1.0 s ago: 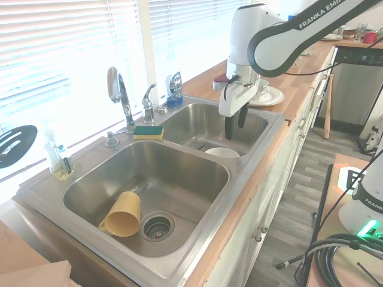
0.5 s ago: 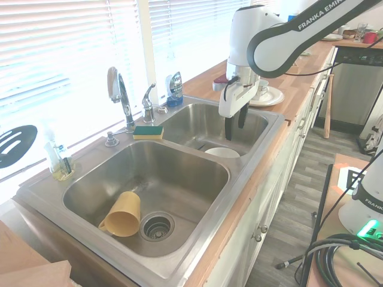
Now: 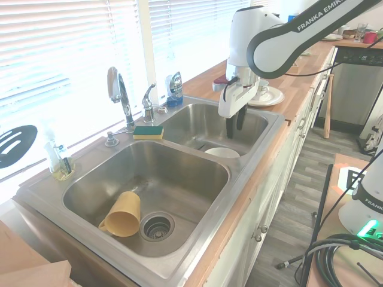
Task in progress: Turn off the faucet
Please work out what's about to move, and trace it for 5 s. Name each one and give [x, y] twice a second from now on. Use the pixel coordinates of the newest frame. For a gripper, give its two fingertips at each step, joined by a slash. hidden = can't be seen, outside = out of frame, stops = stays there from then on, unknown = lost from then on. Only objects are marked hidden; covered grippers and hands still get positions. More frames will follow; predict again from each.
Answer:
robot gripper: [230, 138]/[239, 129] [221, 129]/[226, 125] [203, 120]/[205, 118] [167, 101]/[169, 100] [147, 81]/[148, 80] [149, 85]/[151, 84] [153, 92]/[155, 91] [158, 98]/[160, 96] [176, 108]/[177, 107] [209, 121]/[210, 119] [229, 122]/[231, 121]

